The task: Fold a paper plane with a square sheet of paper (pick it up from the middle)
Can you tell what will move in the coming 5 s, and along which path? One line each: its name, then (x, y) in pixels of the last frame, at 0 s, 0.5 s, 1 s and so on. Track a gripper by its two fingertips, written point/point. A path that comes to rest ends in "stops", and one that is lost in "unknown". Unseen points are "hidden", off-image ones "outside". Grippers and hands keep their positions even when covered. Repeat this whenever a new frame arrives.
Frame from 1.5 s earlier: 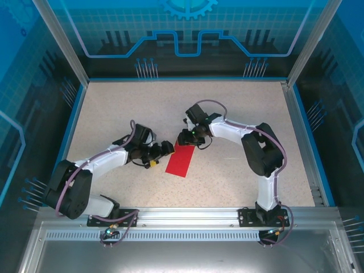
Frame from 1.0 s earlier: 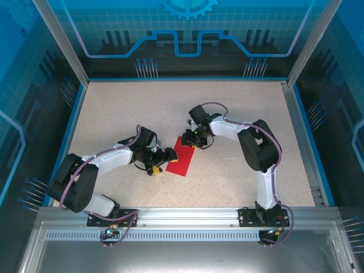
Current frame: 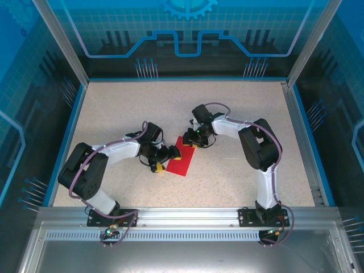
robot's left gripper: (165, 169)/(179, 160) (164, 170)/(180, 163) (167, 169)/(183, 163) (164, 169)/(181, 164) (166, 170)/(182, 165) (170, 167)/(186, 162) (174, 159)/(189, 155) (174, 165)/(185, 161) (180, 159)/(189, 156) (182, 159)/(187, 157) (181, 159)/(183, 158)
robot's right gripper: (185, 145)/(191, 146) (185, 145)/(191, 146) (185, 145)/(191, 147) (185, 145)/(191, 146) (185, 145)/(191, 146) (185, 145)/(191, 147) (185, 145)/(191, 147) (185, 145)/(191, 147) (185, 145)/(191, 147) (190, 145)/(196, 147) (188, 152)/(193, 153)

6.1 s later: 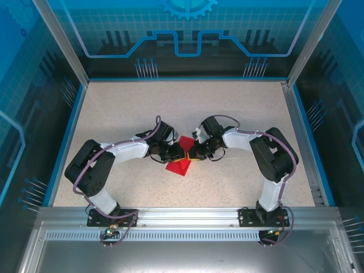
robot's left gripper: (182, 158)/(184, 158) (184, 159)/(186, 159) (184, 161)/(186, 160) (185, 161)/(187, 160) (185, 160)/(187, 160) (185, 162)/(187, 161) (185, 163)/(186, 163) stops

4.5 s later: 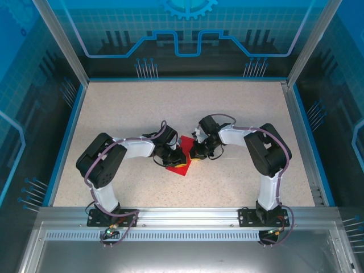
robot's left gripper: (184, 165)/(186, 165) (184, 165)/(186, 165) (184, 165)/(186, 165) (185, 164)/(186, 164) (183, 156)/(185, 156) (181, 158)/(182, 157) (180, 157)/(182, 157) (175, 152)/(177, 151) (179, 148)/(180, 147) (181, 156)/(182, 156) (179, 154)/(180, 154)

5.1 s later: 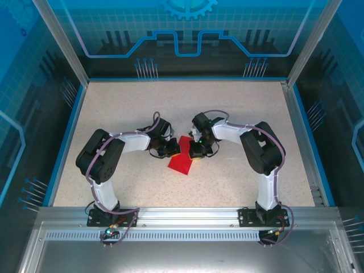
robot's left gripper: (178, 153)/(179, 153) (172, 147)/(173, 147) (181, 154)/(181, 154) stops
robot's right gripper: (193, 161)/(193, 161) (193, 161)/(193, 161) (193, 161)/(193, 161) (192, 158)/(192, 158) (187, 155)/(188, 155) (185, 164)/(185, 164) (186, 167)/(187, 167) (185, 167)/(185, 167) (186, 170)/(186, 170) (187, 172)/(187, 172) (193, 173)/(193, 173)

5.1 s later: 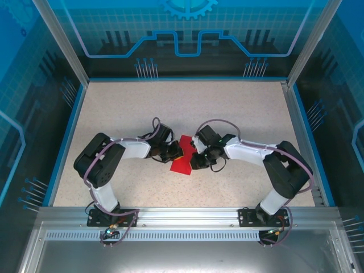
robot's right gripper: (192, 167)/(193, 167) (189, 159)/(189, 159) (188, 154)/(188, 154) (188, 154)/(188, 154) (185, 159)/(185, 159) (185, 161)/(186, 161) (181, 157)/(181, 157) (181, 159)/(181, 159) (184, 164)/(184, 164) (189, 169)/(189, 169) (183, 158)/(183, 158)

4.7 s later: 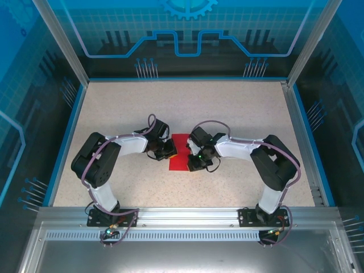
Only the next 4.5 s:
folded red paper: (180, 152) (180, 152) (180, 152) (180, 152) (180, 152) (180, 152) (181, 151) (181, 151) (181, 146) (181, 129)
robot's left gripper: (175, 155)/(175, 154) (175, 155)/(175, 155) (175, 155)/(175, 155) (175, 155)/(178, 154) (174, 151)/(179, 148) (174, 154)/(180, 151) (177, 156)/(182, 152) (181, 154)/(183, 152) (181, 153)/(181, 153) (177, 128)/(177, 128)
robot's right gripper: (191, 170)/(191, 169) (182, 161)/(183, 161) (187, 167)/(187, 167) (193, 164)/(194, 164) (188, 152)/(194, 153) (189, 151)/(189, 152) (190, 150)/(191, 150) (190, 151)/(193, 151) (200, 137)/(211, 140) (212, 132)/(229, 138)

